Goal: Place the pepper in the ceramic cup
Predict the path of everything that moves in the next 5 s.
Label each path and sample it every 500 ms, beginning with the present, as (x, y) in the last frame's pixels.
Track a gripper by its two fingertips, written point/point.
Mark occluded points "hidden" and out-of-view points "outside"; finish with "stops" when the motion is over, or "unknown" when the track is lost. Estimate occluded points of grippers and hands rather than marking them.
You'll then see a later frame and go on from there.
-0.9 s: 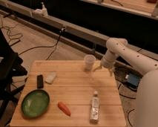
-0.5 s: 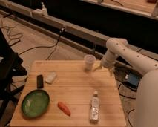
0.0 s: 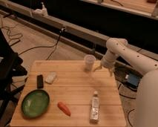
robot's right gripper: (95, 73)/(111, 76) (95, 73)/(111, 77) (95, 73)/(111, 76) (95, 73)/(110, 76) (86, 74)/(101, 74) (75, 81)/(90, 77) (68, 100)/(82, 90) (67, 102)/(81, 92) (62, 104)/(76, 94) (58, 106)/(71, 95) (57, 109)/(69, 99)

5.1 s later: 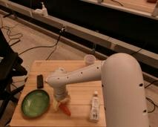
red pepper: (64, 109) (65, 109) (66, 99) (66, 90) (67, 83) (71, 74) (76, 63) (81, 52) (82, 49) (91, 46) (92, 52)
robot's right gripper: (58, 109)/(68, 100) (62, 105)/(65, 103) (63, 98)/(64, 98) (66, 83)/(67, 83) (68, 75)/(69, 75) (72, 70)/(72, 70) (78, 56)/(79, 56) (85, 45)/(86, 46) (86, 45)/(86, 45) (95, 42)/(96, 42) (94, 47)/(98, 49)

